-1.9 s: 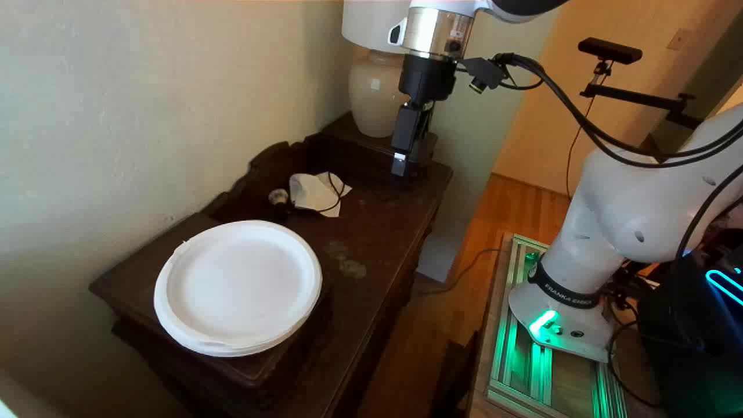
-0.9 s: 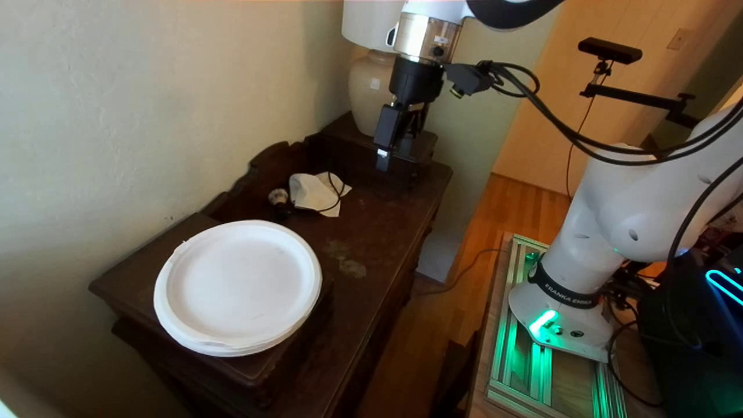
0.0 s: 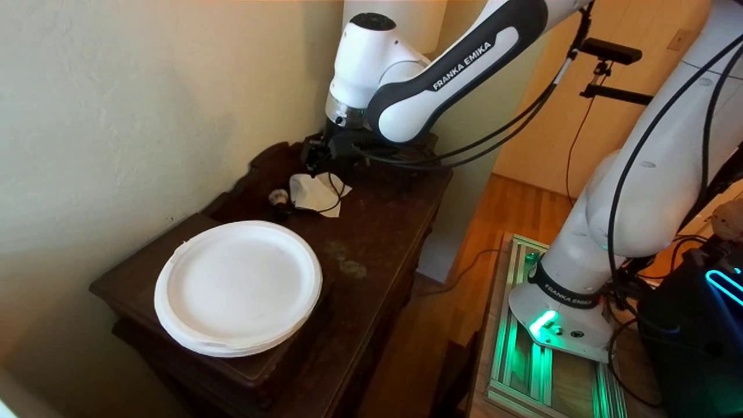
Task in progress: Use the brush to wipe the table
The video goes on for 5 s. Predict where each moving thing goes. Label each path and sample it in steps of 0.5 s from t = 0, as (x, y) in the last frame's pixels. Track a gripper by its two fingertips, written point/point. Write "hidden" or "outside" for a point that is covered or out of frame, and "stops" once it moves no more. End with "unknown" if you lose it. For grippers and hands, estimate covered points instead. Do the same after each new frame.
small brush with dark handle: (280, 204) (280, 204) (280, 204) (280, 204) (280, 204) hidden hidden hidden (272, 202) (293, 196) (336, 212)
gripper: (346, 170)/(313, 174) (333, 173)/(300, 177) (332, 177)/(299, 179) (315, 194)/(284, 195) (302, 203)/(271, 203) (298, 209)/(269, 208) (291, 211)/(269, 211) (284, 211)/(270, 211) (279, 207)/(263, 205) (300, 206)/(285, 201) (343, 217)/(328, 211)

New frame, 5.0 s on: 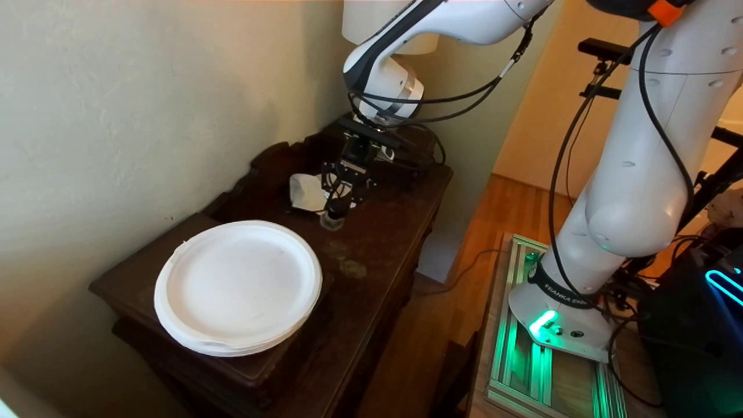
small brush with dark handle: (336, 212) (362, 226) (370, 232) (371, 250) (366, 275) (360, 288) (376, 296) (371, 288) (358, 276) (369, 278) (386, 284)
gripper: (343, 217)/(328, 211) (379, 233)/(363, 230) (380, 238)/(364, 235) (383, 250)/(365, 248) (378, 277)/(360, 276) (372, 287)/(354, 287) (390, 289)/(372, 291) (385, 285)/(368, 286) (364, 271)/(348, 269) (383, 278)/(366, 278) (401, 280)/(385, 283)

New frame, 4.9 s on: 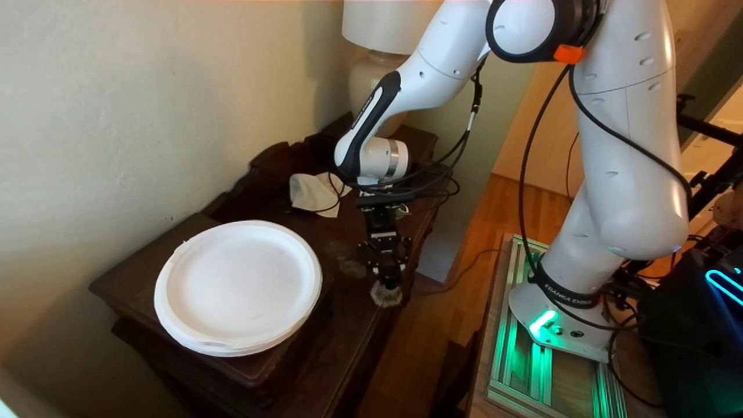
small brush with dark handle: (388, 286) (381, 279) (359, 260) (370, 263) (396, 265) (387, 249) (373, 235) (354, 217) (347, 209) (346, 223) (347, 235)
gripper: (401, 281)/(385, 284) (393, 275)/(377, 276) (367, 261)/(353, 258) (380, 262)/(365, 260) (407, 261)/(392, 262) (405, 251)/(390, 250) (379, 237)/(366, 233) (361, 222)/(349, 215) (351, 209)/(340, 201) (352, 233)/(340, 227) (355, 255)/(343, 250)

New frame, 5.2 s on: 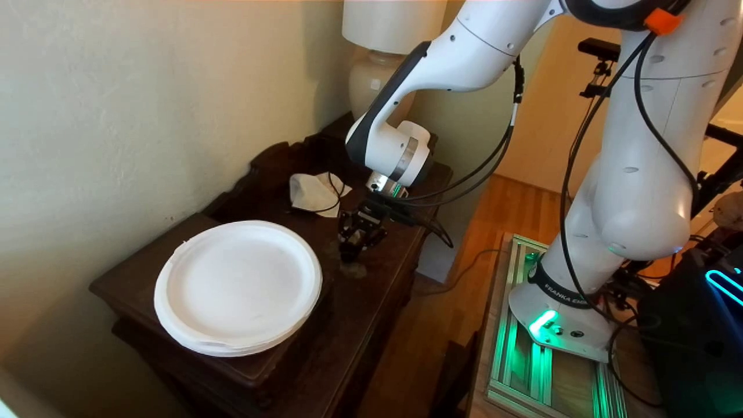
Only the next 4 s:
small brush with dark handle: (348, 238) (345, 235) (343, 233) (341, 235) (322, 228) (293, 227) stops
gripper: (355, 255)/(343, 250) (354, 251)/(341, 247) (353, 250)/(340, 250) (355, 250)/(342, 251) (336, 238)/(326, 243) (305, 239)/(296, 246) (297, 242)/(285, 251) (298, 237)/(282, 249) (332, 215)/(310, 228)

